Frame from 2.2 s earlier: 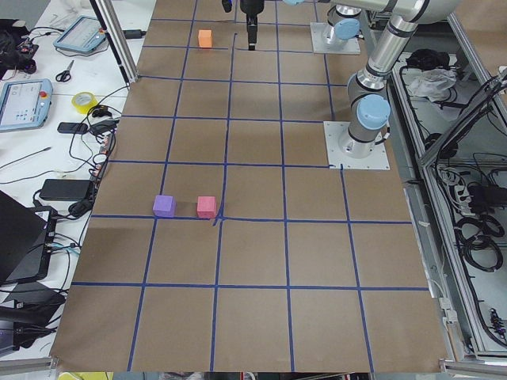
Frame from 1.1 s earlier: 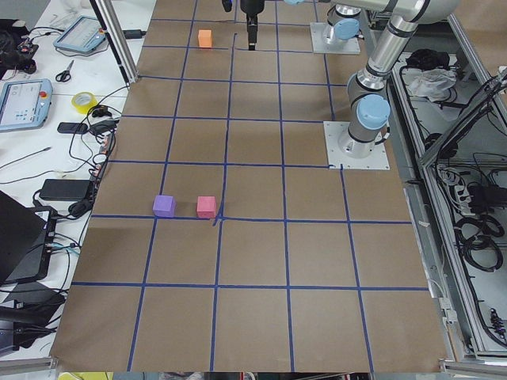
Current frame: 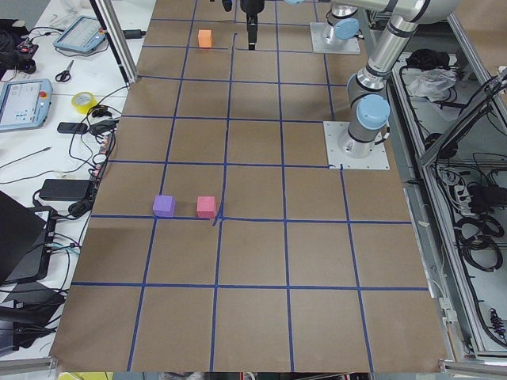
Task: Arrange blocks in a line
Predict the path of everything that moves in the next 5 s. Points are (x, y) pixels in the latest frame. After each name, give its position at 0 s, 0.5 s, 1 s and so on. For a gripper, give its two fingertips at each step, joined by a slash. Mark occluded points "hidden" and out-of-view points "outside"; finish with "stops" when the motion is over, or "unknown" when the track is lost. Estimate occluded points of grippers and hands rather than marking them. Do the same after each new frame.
orange block: (205, 39) (205, 39) (205, 39) (205, 39) (205, 39) (204, 36) (201, 32) (201, 42) (202, 54) (206, 70) (208, 75)
robot's right gripper: (212, 4)/outside (201, 26)/(201, 15) (199, 37)/(199, 25) (201, 42)/(201, 31) (204, 45)/(204, 35) (203, 42)/(203, 35) (200, 37)/(200, 30) (198, 43)/(199, 36) (201, 63)/(202, 56) (205, 76)/(206, 68) (209, 83)/(210, 75)

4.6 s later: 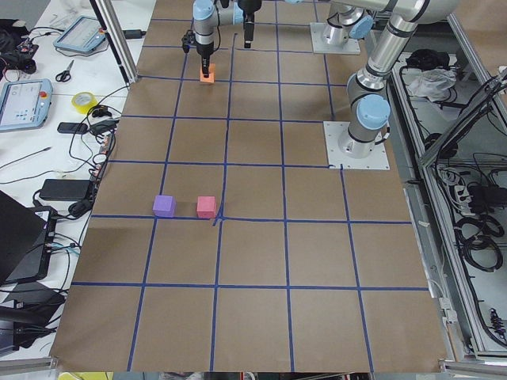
orange block: (208, 74) (209, 76) (210, 79) (211, 80) (211, 80) (211, 80) (211, 80) (211, 80) (209, 82) (197, 105) (187, 130)
robot's left gripper: (247, 49)/(246, 32) (246, 49)/(245, 33) (245, 52)/(244, 35) (230, 61)/(230, 44) (215, 67)/(215, 51) (208, 75)/(208, 61) (208, 82)/(208, 69) (210, 88)/(210, 75) (209, 84)/(209, 76) (195, 97)/(193, 90) (186, 139)/(184, 130)
robot's right gripper: (206, 78)/(207, 71) (209, 84)/(210, 76) (208, 81)/(209, 69) (203, 48)/(205, 37) (207, 13)/(208, 2) outside outside outside stops

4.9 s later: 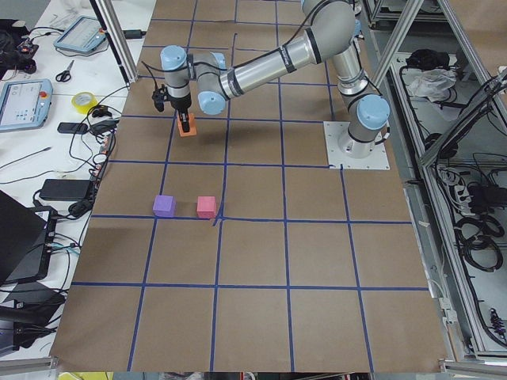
orange block: (187, 125) (186, 151) (184, 176) (184, 192) (184, 197) (184, 202) (185, 206) stops
robot's left gripper: (187, 132)/(185, 123) (187, 172)/(186, 162) (182, 192)/(181, 181) (180, 200)/(179, 189) (180, 205)/(180, 193) (181, 209)/(182, 197) (183, 212)/(184, 201) (185, 214)/(185, 203) (183, 205)/(185, 184) (209, 149)/(209, 129) (227, 87)/(226, 70)

